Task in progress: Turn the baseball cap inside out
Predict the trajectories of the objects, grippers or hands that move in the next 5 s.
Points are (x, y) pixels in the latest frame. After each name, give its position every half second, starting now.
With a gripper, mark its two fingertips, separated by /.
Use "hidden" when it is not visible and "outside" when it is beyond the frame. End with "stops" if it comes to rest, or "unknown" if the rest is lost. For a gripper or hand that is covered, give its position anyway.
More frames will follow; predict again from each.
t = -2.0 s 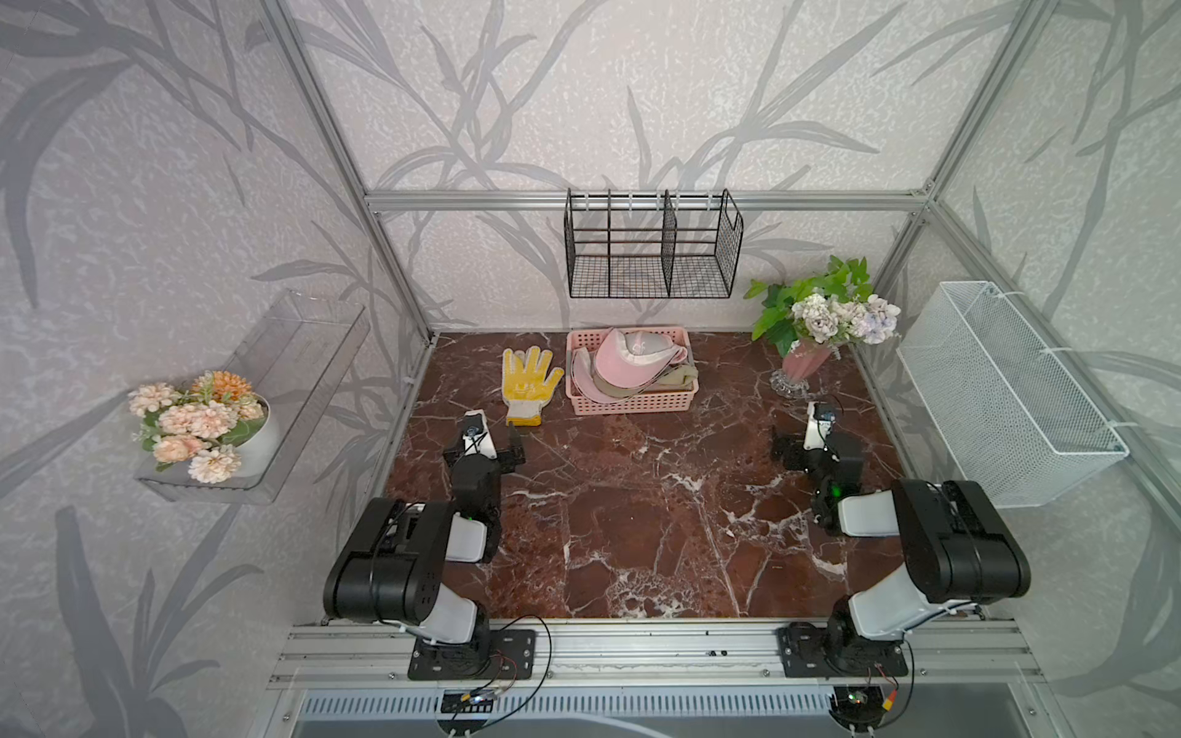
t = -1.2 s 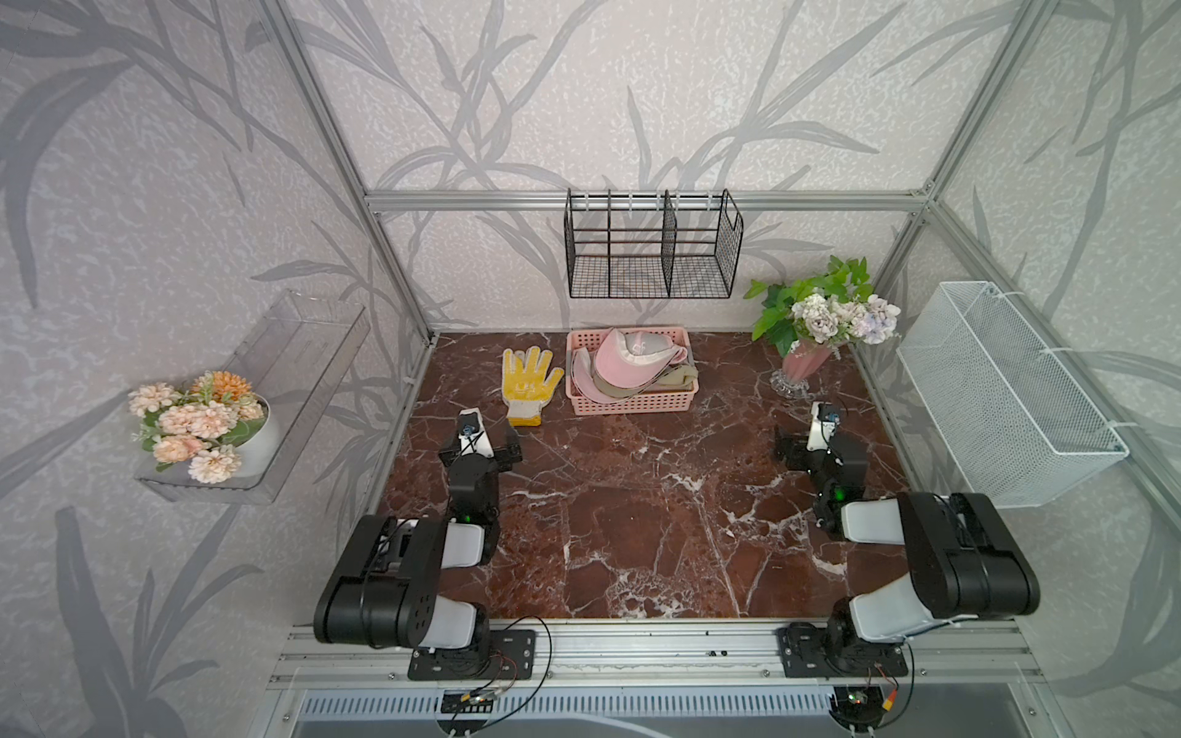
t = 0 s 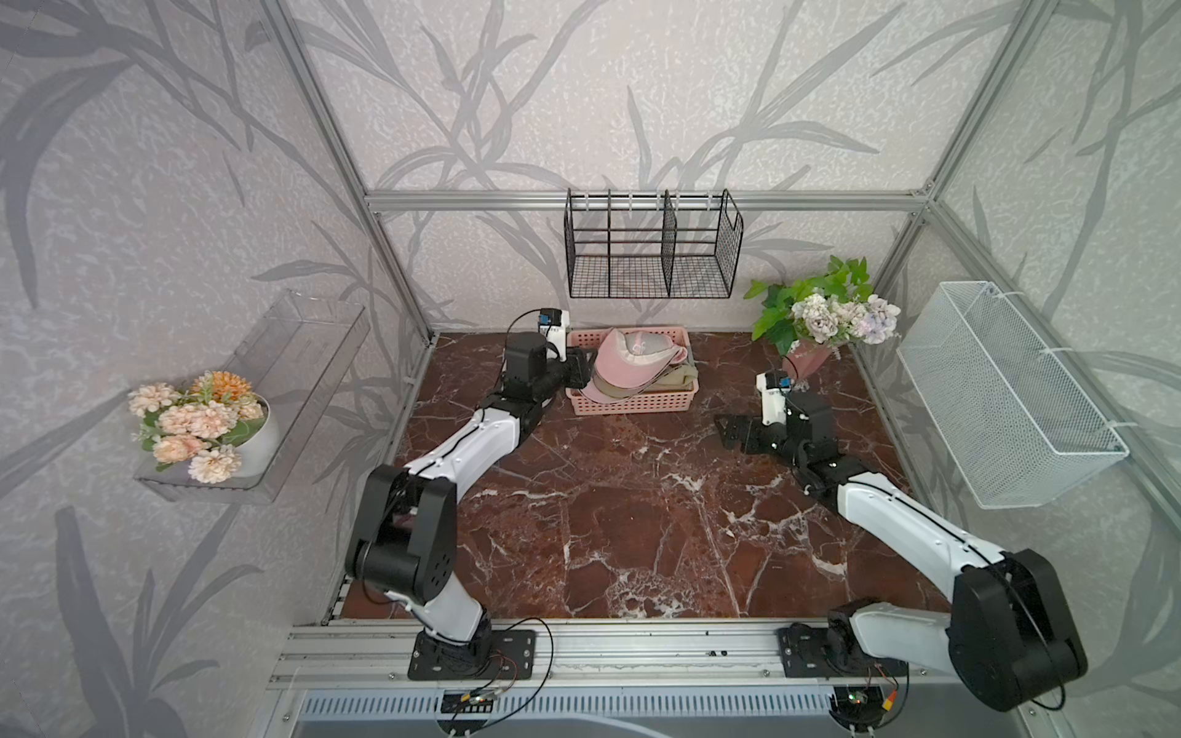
pink baseball cap: (637, 358) (637, 358) (638, 358) (644, 361) (653, 339) (655, 363) (657, 381) (653, 385) (658, 400) (672, 415) (682, 435)
robot's left gripper: (577, 350)/(595, 351) (594, 346)/(607, 347) (603, 350)/(608, 351) (610, 347)/(612, 347) (612, 326)/(614, 326) (611, 351)/(613, 350) (613, 368)/(615, 368) (610, 371)/(612, 371) (622, 383)/(624, 383) (610, 346)/(639, 360) (635, 365)/(650, 422)
robot's right gripper: (716, 417)/(754, 417) (720, 418)/(759, 421) (721, 420)/(760, 423) (731, 407)/(772, 408) (728, 407)/(769, 395) (694, 424)/(729, 384) (672, 436)/(699, 390) (675, 440)/(703, 392) (677, 425)/(684, 409) (687, 425)/(689, 422) (695, 431)/(697, 428)

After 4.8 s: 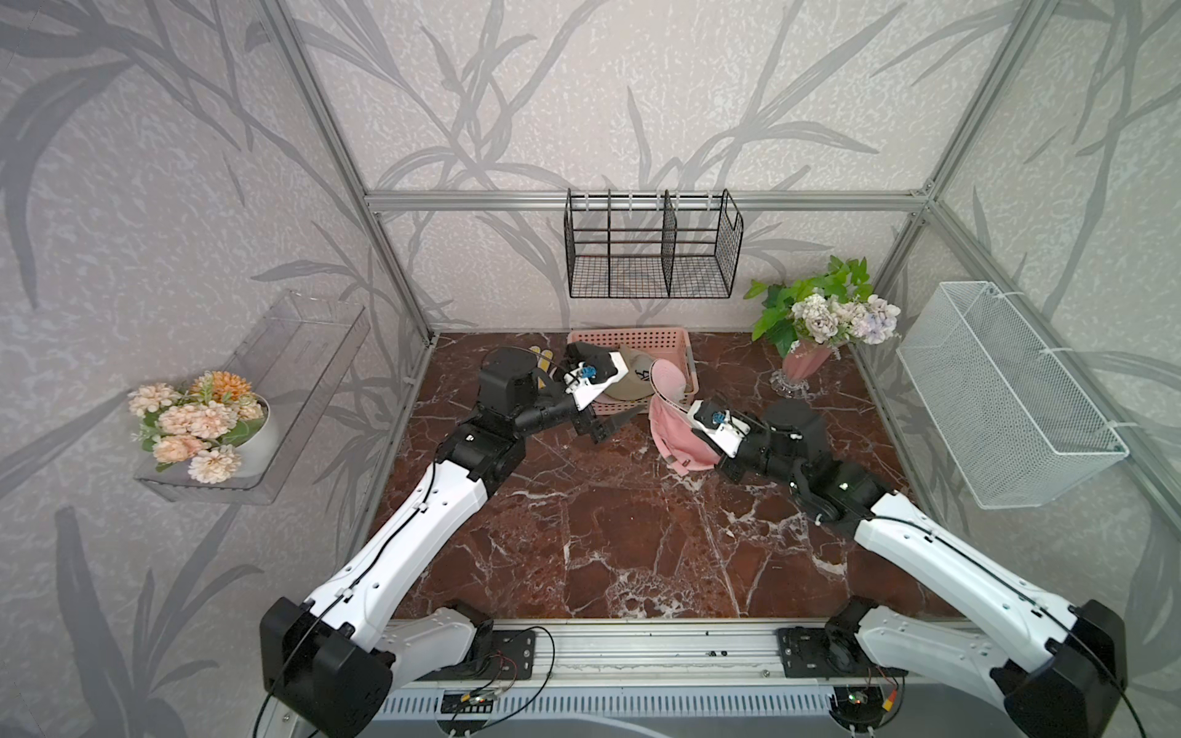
pink baseball cap: (683, 423) (681, 459) (692, 458) (696, 436) (675, 468) (668, 476) (667, 478) (666, 480) (664, 481) (655, 468) (646, 456)
robot's left gripper: (617, 353)/(642, 407) (658, 382)/(662, 429) (673, 422)/(671, 445) (671, 428)/(673, 431) (646, 457)/(648, 457) (638, 465)/(640, 464) (635, 469)/(637, 469) (637, 472)/(639, 472) (631, 469)/(633, 468) (618, 467)/(621, 466) (619, 450)/(621, 448)
robot's right gripper: (695, 430)/(696, 427) (689, 451)/(690, 447) (693, 460)/(694, 457) (707, 426)/(734, 404) (680, 452)/(704, 438) (661, 482)/(674, 478) (694, 484)/(710, 482) (681, 493)/(704, 490) (676, 490)/(680, 490) (701, 468)/(703, 470) (694, 463)/(712, 458)

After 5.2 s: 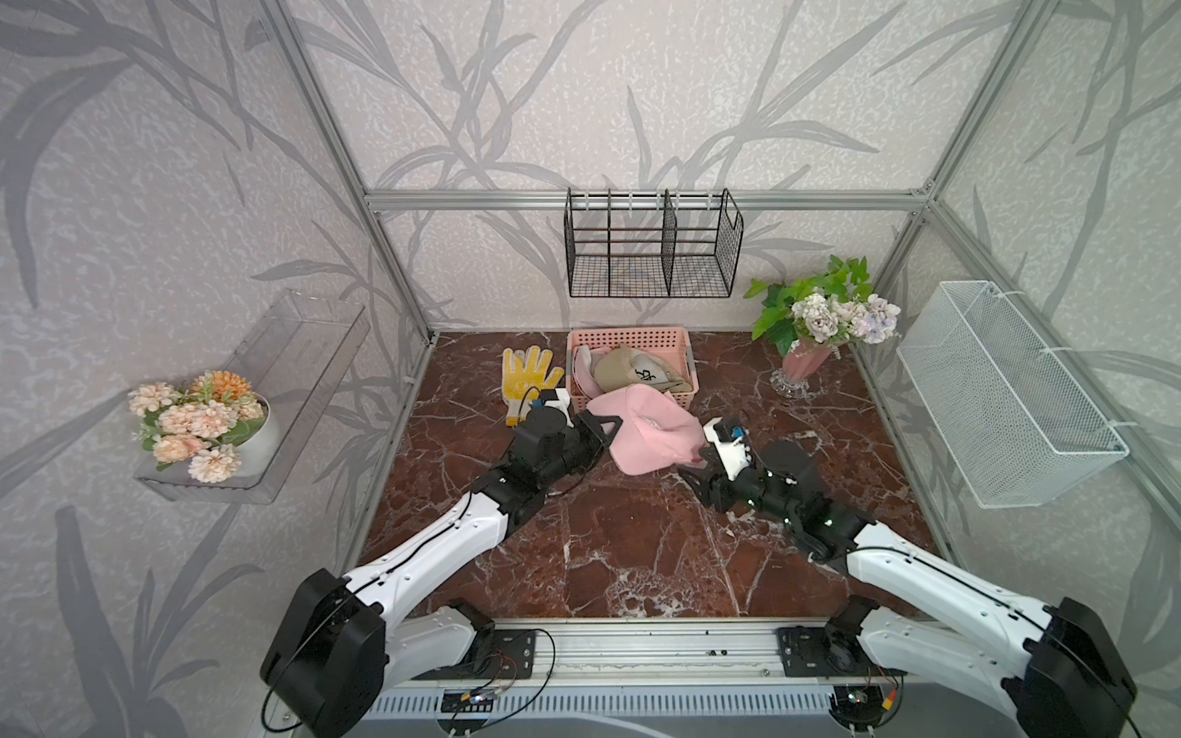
pink baseball cap: (648, 428) (668, 428) (674, 424) (683, 413) (690, 437) (685, 457) (679, 446) (656, 436) (651, 432) (650, 424) (655, 418)
robot's left gripper: (618, 424)/(620, 422) (631, 421)/(632, 419) (638, 422)/(638, 419) (624, 416)/(646, 387) (623, 369)/(667, 402) (665, 404)/(680, 437) (670, 419)/(671, 422) (641, 406)/(642, 410) (635, 400)/(637, 403) (637, 395)/(638, 399) (641, 392)/(643, 395)
robot's right gripper: (679, 470)/(700, 453) (654, 475)/(676, 445) (659, 450)/(673, 435) (689, 425)/(692, 423) (718, 421)/(720, 419) (704, 441)/(706, 439) (696, 442)/(708, 428) (683, 453)/(692, 434) (680, 470)/(685, 450) (679, 471)/(682, 457) (680, 449)/(680, 448)

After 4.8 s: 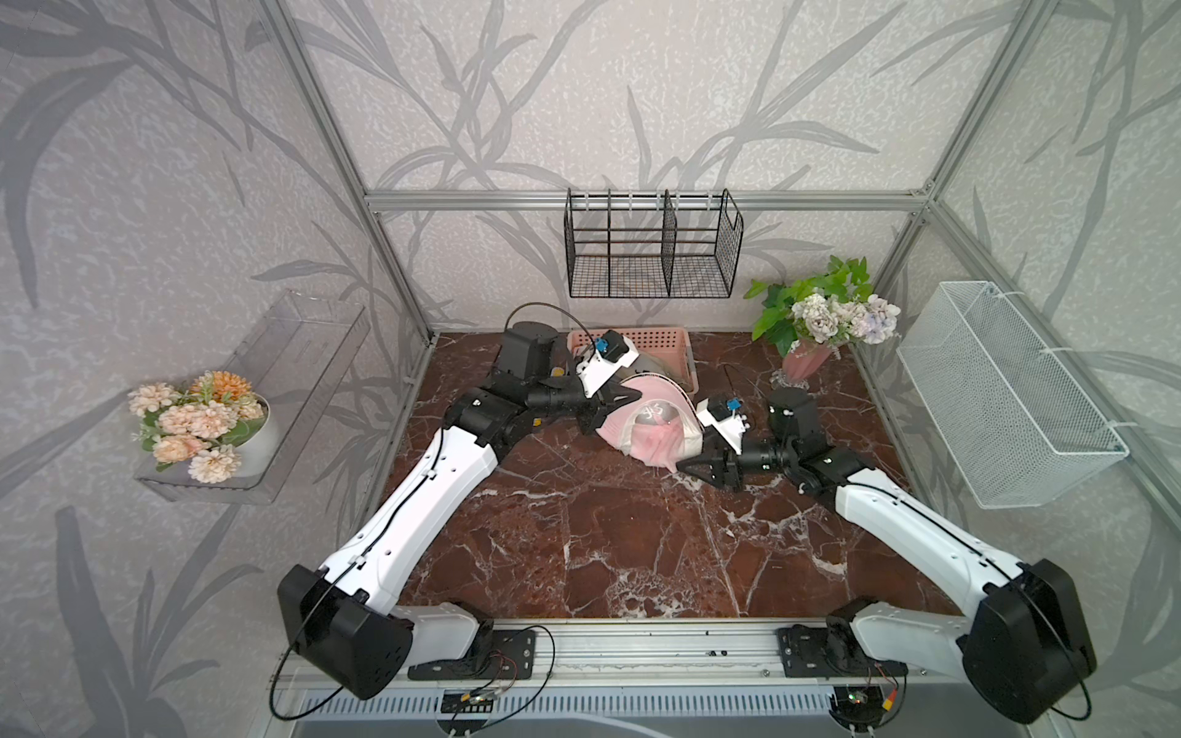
pink baseball cap: (651, 421) (659, 415) (664, 419) (668, 416) (669, 410) (668, 400) (674, 398) (678, 390) (674, 419) (677, 432) (688, 432)
robot's left gripper: (638, 391)/(640, 394) (641, 391)/(643, 394) (642, 392)/(644, 394) (636, 385)/(639, 387) (629, 387)/(631, 388) (627, 385)/(629, 384) (631, 384)/(633, 383) (636, 371)/(638, 371) (643, 382)/(645, 384) (655, 392)/(658, 394) (667, 398)/(669, 399)
robot's right gripper: (677, 468)/(680, 454) (699, 424)/(700, 423) (712, 412)/(721, 411) (723, 429)/(736, 429) (719, 439)/(743, 429) (678, 486)/(694, 457) (672, 473)/(684, 451) (667, 466)/(671, 460) (665, 496)/(667, 488) (677, 454)/(689, 439) (673, 418)/(676, 416)

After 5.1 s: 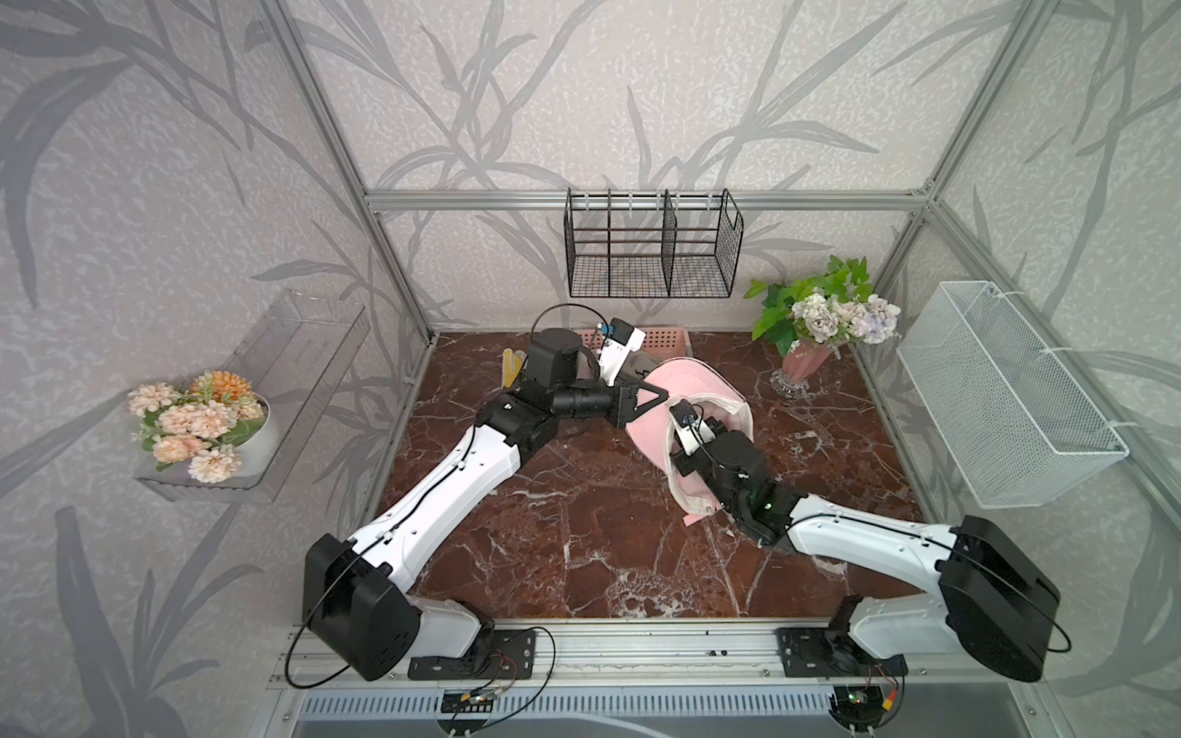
pink baseball cap: (690, 432) (684, 422) (678, 412) (668, 397) (673, 399) (672, 393) (673, 407) (653, 439) (620, 468) (554, 478) (570, 504)
robot's left gripper: (666, 395)/(668, 396) (654, 391)/(657, 392) (652, 387)/(654, 388) (643, 368)/(646, 370) (656, 419)/(657, 423) (662, 415)/(664, 419) (668, 424)/(669, 427) (646, 406)/(674, 459) (571, 388)/(623, 408) (524, 391)/(578, 393) (540, 395)/(593, 398)
robot's right gripper: (673, 414)/(677, 412) (703, 415)/(710, 412) (706, 436)/(721, 429) (721, 410)/(750, 404) (726, 407)/(739, 419) (718, 405)/(728, 420) (716, 407)/(720, 414) (709, 412)/(710, 414) (640, 437)/(641, 437) (558, 440)/(559, 440) (602, 482)/(603, 482)

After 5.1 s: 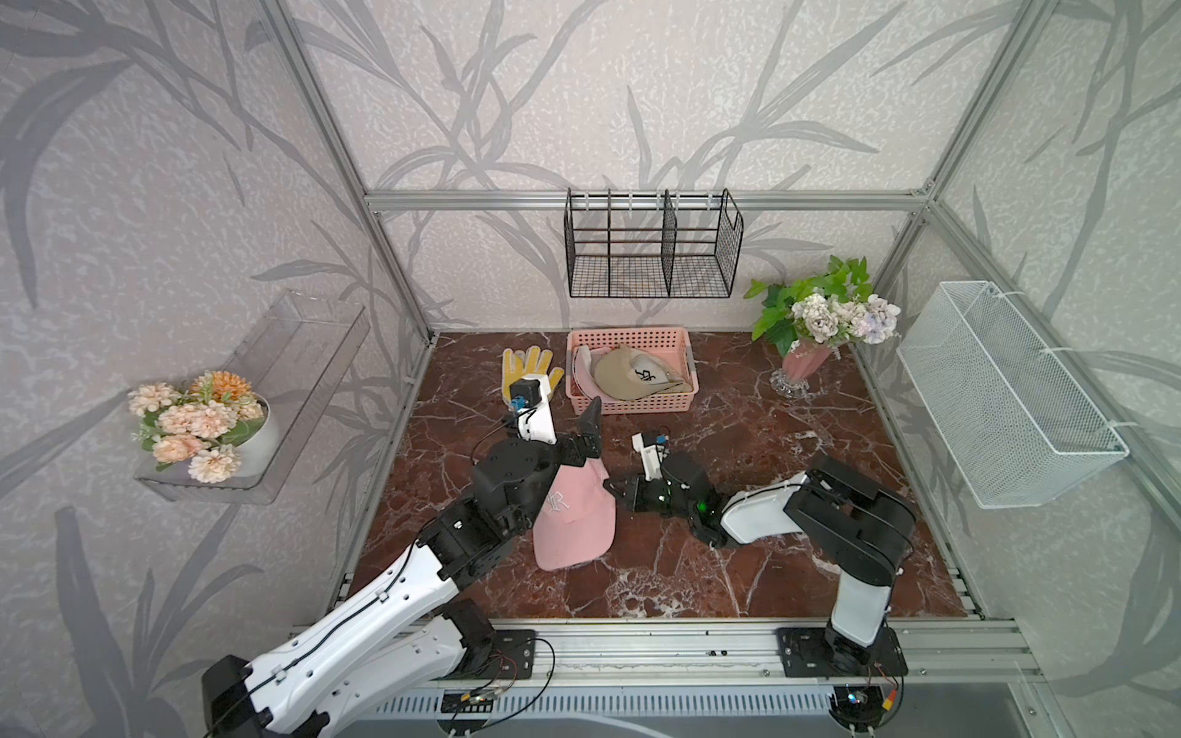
tan baseball cap: (637, 373) (637, 373) (637, 373) (637, 373) (637, 373) (637, 373) (637, 372) (644, 364) (660, 352) (664, 367) (668, 380)
robot's left gripper: (544, 395)/(597, 399) (550, 395)/(602, 400) (546, 392)/(594, 393) (577, 372)/(614, 375) (581, 372)/(616, 379) (583, 370)/(617, 378) (585, 370)/(619, 378) (596, 365)/(631, 383) (633, 386)/(655, 434) (655, 387)/(668, 421) (672, 398)/(679, 416)
robot's right gripper: (604, 484)/(606, 484) (599, 489)/(607, 488) (625, 463)/(648, 459) (693, 435)/(717, 440) (667, 393)/(685, 405) (658, 386)/(673, 402) (654, 385)/(659, 392) (666, 371)/(668, 373) (686, 360)/(688, 363) (695, 382)/(697, 384) (694, 395)/(695, 397)

